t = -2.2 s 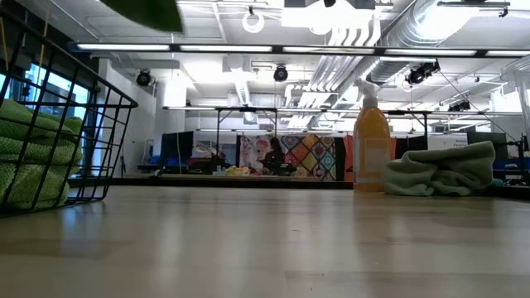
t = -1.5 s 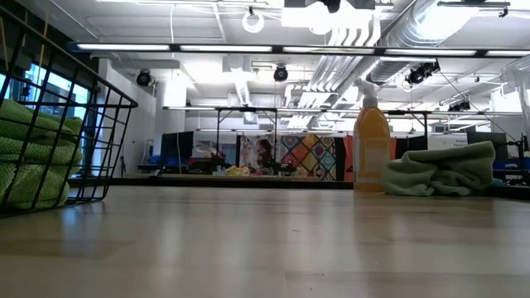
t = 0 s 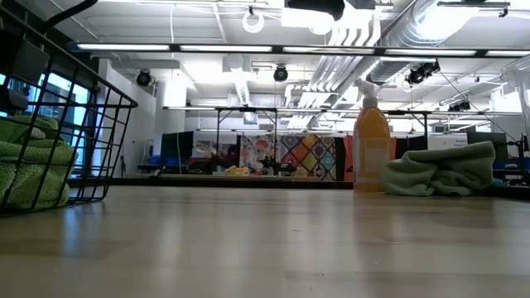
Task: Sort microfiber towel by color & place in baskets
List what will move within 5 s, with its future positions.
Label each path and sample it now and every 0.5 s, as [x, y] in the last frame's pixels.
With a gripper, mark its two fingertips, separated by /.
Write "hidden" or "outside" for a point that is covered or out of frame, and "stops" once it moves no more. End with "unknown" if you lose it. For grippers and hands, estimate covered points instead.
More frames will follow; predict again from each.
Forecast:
robot's right gripper: outside/[290, 7] outside/[290, 7] outside/[290, 8] outside/[290, 10] outside outside [368, 42]/[372, 57] [424, 119]/[438, 118] [435, 148]/[437, 141] [422, 163]/[421, 154] [448, 182]/[446, 172]

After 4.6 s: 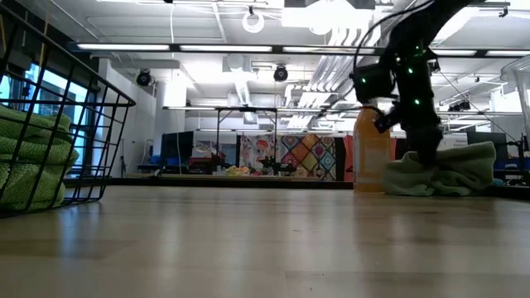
pale green towel: [440, 171] [450, 173] [438, 127] [426, 81] [348, 55] [285, 39] [283, 54] [284, 55] [279, 53] [246, 60] [166, 57]
robot's left gripper: outside outside outside outside outside outside outside [274, 1]/outside outside [242, 27]/[242, 27] [154, 34]/[154, 34]
robot's right gripper: [425, 168]/[424, 159] [448, 179]/[447, 173] [448, 139]/[448, 139] [425, 68]/[425, 68] [345, 37]/[345, 37] outside outside outside outside outside [333, 9]/[333, 21]

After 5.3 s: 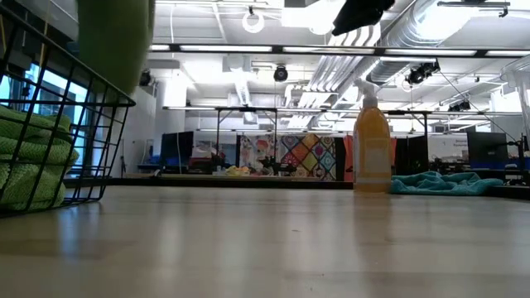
bright green towel: [25, 123] [25, 123] [25, 125] [25, 127] [25, 134] [25, 142] [25, 145] [26, 142] stops
pale green towel: [114, 37] [29, 29] [27, 50] [25, 70] [26, 82] [28, 94] [31, 97] [35, 85] [37, 79] stops
robot's left gripper: outside outside outside outside outside outside outside outside [59, 13]/outside outside [244, 10]/outside
robot's right gripper: [333, 25]/[334, 35] [331, 32]/[334, 41] [332, 32]/[334, 41] [332, 32]/[334, 41] [331, 36]/[333, 44] [330, 36]/[333, 44] [330, 35]/[333, 44] [326, 32]/[330, 41] [326, 31]/[329, 40] [324, 22]/[328, 32] [334, 20]/[335, 31]

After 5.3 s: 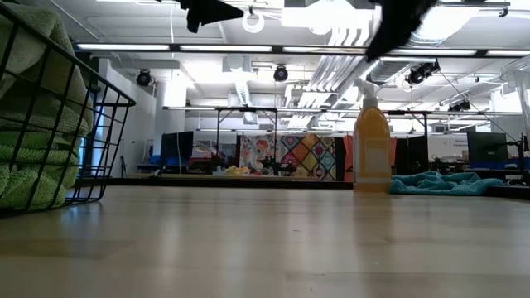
teal towel: [444, 185] [444, 185] [444, 185] [442, 185] [441, 185] [436, 187] [417, 188] [414, 191] stops
orange spray bottle: [372, 142] [368, 143] [365, 144] [361, 145] stops
robot's right gripper: [361, 52]/[363, 60] [427, 145]/[443, 146] [437, 181]/[458, 177] [441, 194]/[457, 188] [436, 201]/[449, 195] [411, 201]/[422, 202] [346, 155]/[355, 170] [399, 177]/[405, 175] [382, 173]/[403, 181] [385, 186]/[415, 192] [388, 200]/[414, 203]

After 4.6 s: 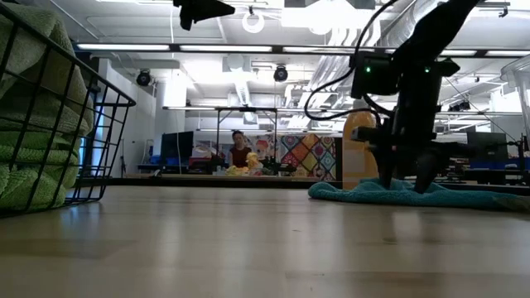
teal towel: [411, 194] [412, 194] [390, 157] [378, 77] hidden hidden hidden hidden hidden hidden hidden
robot's left gripper: [235, 9]/outside [236, 3]/outside outside outside outside outside stops
robot's right gripper: [383, 194]/[413, 200] [399, 203]/[416, 205] [386, 166]/[386, 166] [368, 23]/[368, 24] outside outside outside outside outside outside outside

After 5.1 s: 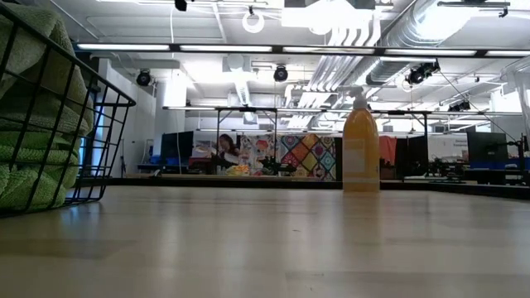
robot's left gripper: outside outside outside outside outside outside outside [166, 4]/[166, 4] [153, 20]/[153, 20] [155, 26]/[155, 26] [157, 43]/[157, 43]
robot's right gripper: outside outside outside [464, 30]/[457, 45] [290, 29]/[290, 29] outside [275, 6]/[275, 6] [278, 1]/[278, 1] outside outside outside

